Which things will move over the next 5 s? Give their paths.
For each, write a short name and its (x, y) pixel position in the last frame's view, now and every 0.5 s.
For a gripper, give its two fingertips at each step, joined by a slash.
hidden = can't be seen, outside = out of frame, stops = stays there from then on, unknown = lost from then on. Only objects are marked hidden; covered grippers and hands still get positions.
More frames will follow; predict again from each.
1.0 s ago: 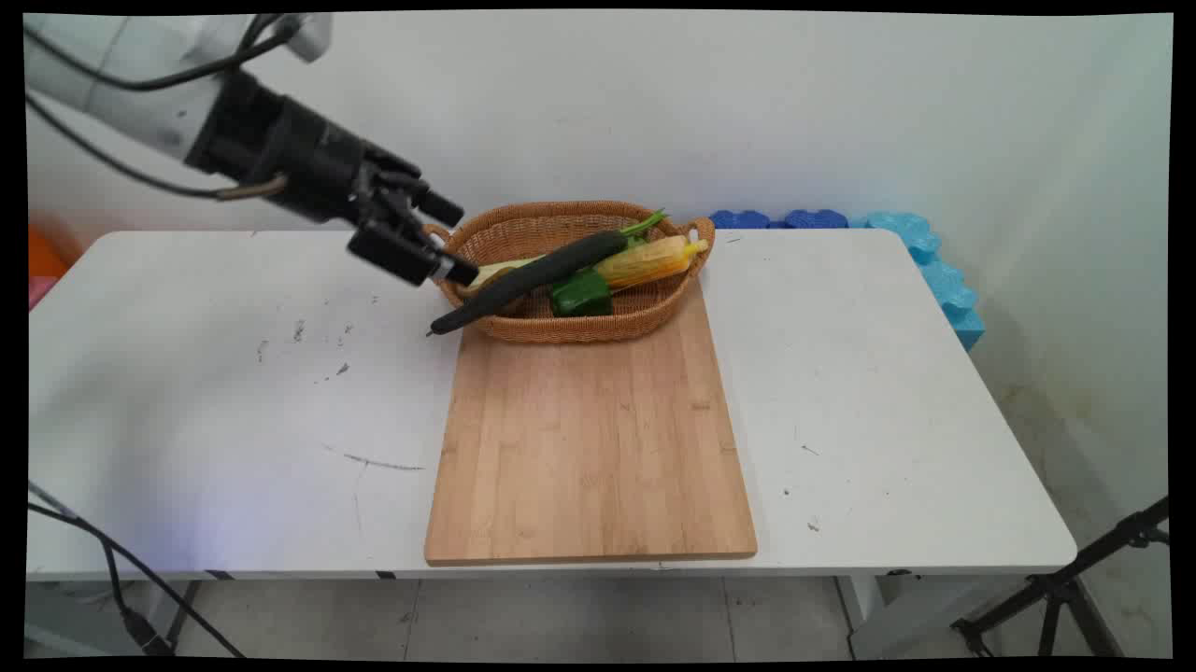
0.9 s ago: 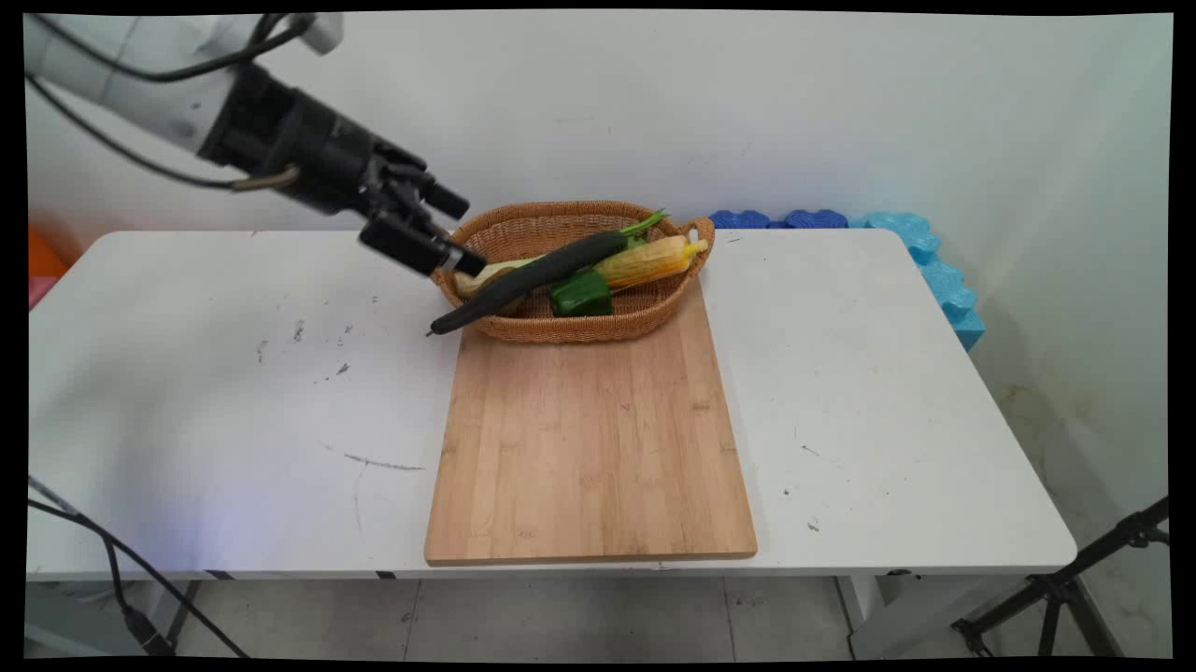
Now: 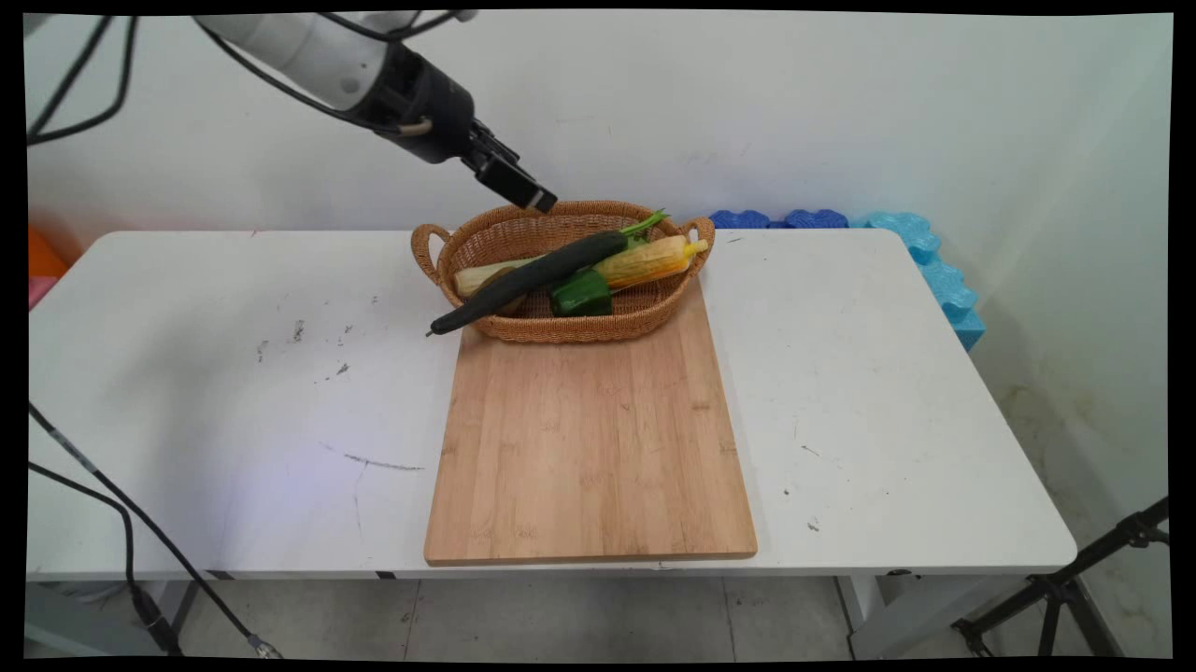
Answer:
dark green cucumber: (531, 276) (531, 276) (531, 276) (531, 276) (531, 276) (531, 276) (527, 260) (524, 214) (516, 217) (506, 288) (507, 369)
black two-finger gripper: (548, 207)/(551, 200) (563, 220)/(567, 212) (568, 243)/(572, 231) (578, 255)/(579, 242) (581, 262)/(578, 246) (576, 261)/(571, 246) (567, 250)/(563, 235) (566, 206)/(562, 191) (552, 214)/(551, 195) (536, 290)/(539, 267) (533, 377)/(538, 354)

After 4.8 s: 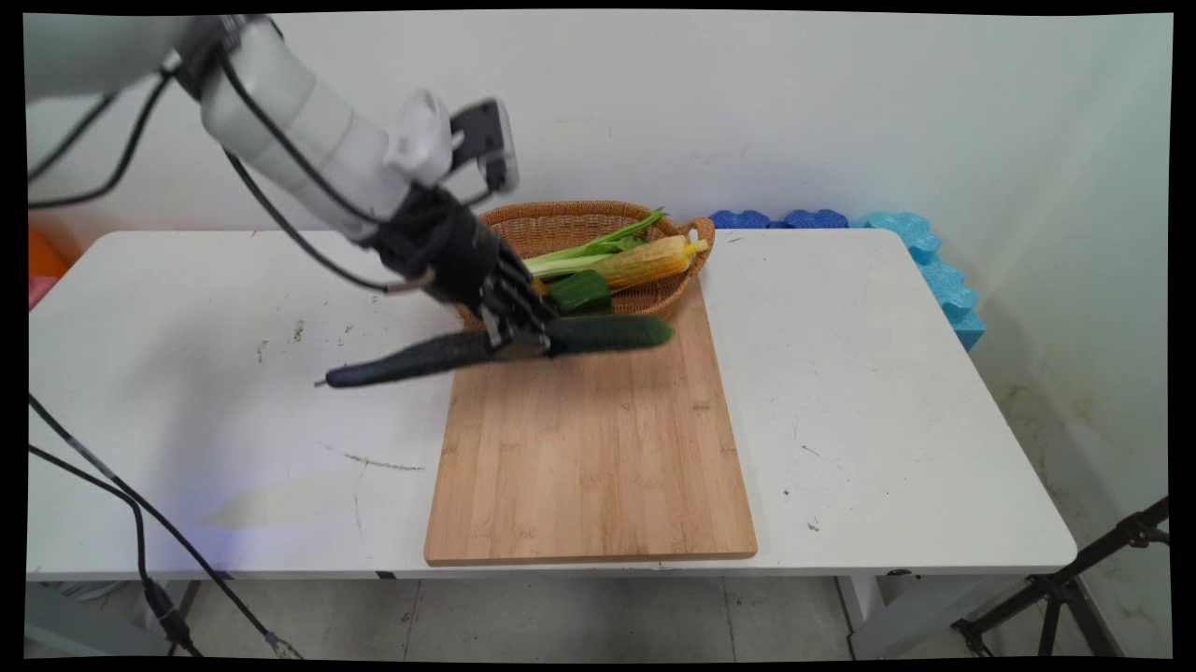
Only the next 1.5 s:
dark green cucumber: (503, 345) (513, 405) (533, 448) (551, 472)
black two-finger gripper: (531, 351)/(534, 329) (538, 416)/(543, 393) (557, 461)/(560, 438) (575, 485)/(577, 461)

